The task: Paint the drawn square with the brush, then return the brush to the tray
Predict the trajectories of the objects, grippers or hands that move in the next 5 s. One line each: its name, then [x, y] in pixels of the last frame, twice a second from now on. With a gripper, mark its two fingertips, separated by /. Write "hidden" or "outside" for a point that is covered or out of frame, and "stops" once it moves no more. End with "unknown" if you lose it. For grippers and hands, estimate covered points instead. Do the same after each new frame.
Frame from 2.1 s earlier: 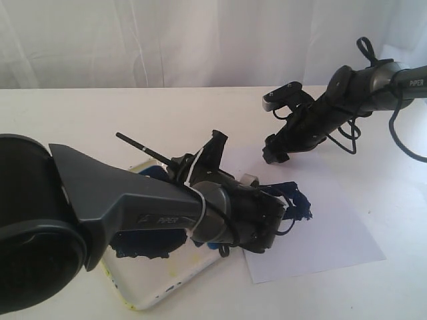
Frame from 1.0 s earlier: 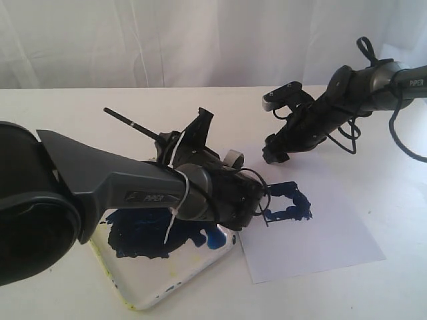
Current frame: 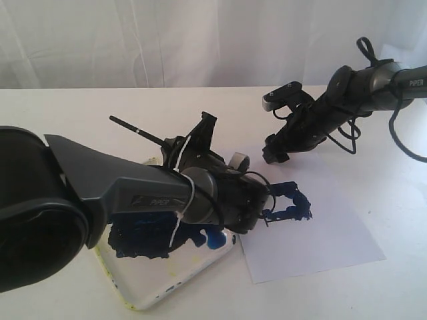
black paintbrush: [185, 154] [191, 157] [191, 170] [189, 169] [190, 155] [195, 155] [197, 161] [205, 167] [199, 165] [200, 164] [202, 159]
robot's left gripper: [174, 140]/[170, 150] [180, 142]/[175, 152] [182, 157]/[177, 167] [167, 156]/[163, 166] [180, 144]/[176, 154] [182, 141]/[178, 150] [179, 140]/[174, 150] [197, 152]/[191, 161] [178, 145]/[174, 154] [195, 151]/[190, 161] [179, 139]/[175, 149]

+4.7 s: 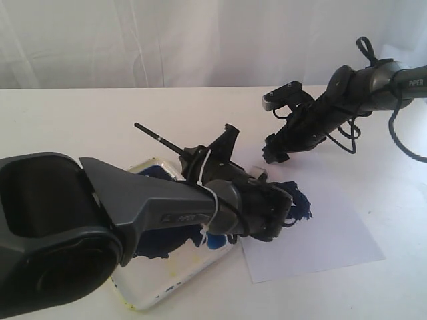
black paintbrush: [206, 167] [199, 153] [209, 168] [220, 160] [218, 164] [213, 165] [211, 163] [220, 161] [214, 156] [220, 155] [225, 155]
robot's left gripper: [193, 150]/[188, 160] [183, 136]/[179, 145] [194, 148]/[189, 158] [207, 142]/[202, 151] [189, 137]/[185, 146] [206, 151]/[202, 160] [191, 145]/[187, 154] [213, 143]/[207, 152] [197, 136]/[193, 145] [220, 138]/[215, 147] [214, 137]/[209, 146]

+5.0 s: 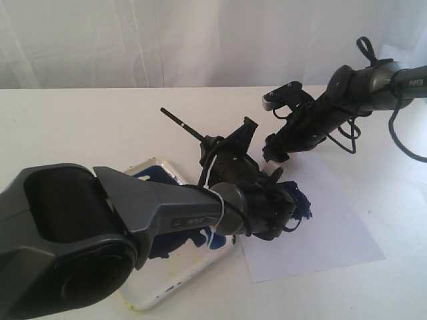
black paintbrush: [225, 155] [227, 155] [230, 155] [219, 149] [226, 141] [228, 140] [180, 135] [113, 159] [86, 174] [87, 189] [93, 186]
robot's left gripper: [214, 137]/[209, 146] [208, 133]/[203, 141] [221, 133]/[215, 141] [209, 129]/[204, 137] [214, 121]/[209, 129] [231, 130]/[225, 139] [181, 114]/[175, 125] [75, 130]/[70, 142] [37, 138]/[29, 149] [43, 151]/[35, 160] [49, 143]/[41, 153]

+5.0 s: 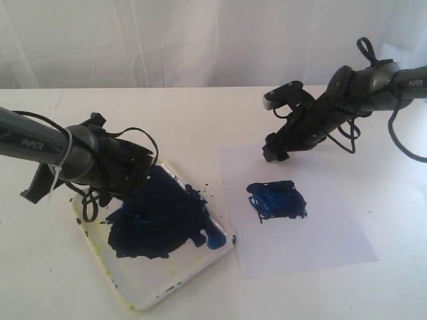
black paintbrush: [93, 185] [96, 184] [99, 182] [102, 180] [101, 177] stops
robot's left gripper: [49, 143]/[41, 153] [58, 156]/[51, 166] [68, 146]/[63, 156] [71, 148]/[62, 165] [63, 125]/[55, 146] [43, 116]/[44, 119] [12, 166]/[14, 167] outside outside outside outside
robot's right gripper: [292, 147]/[321, 137] [293, 147]/[321, 137] [293, 147]/[321, 137] [293, 147]/[321, 137] [293, 147]/[321, 137] [295, 129]/[325, 119] [305, 119]/[324, 118] [360, 151]/[360, 151] [415, 171]/[415, 171] outside outside

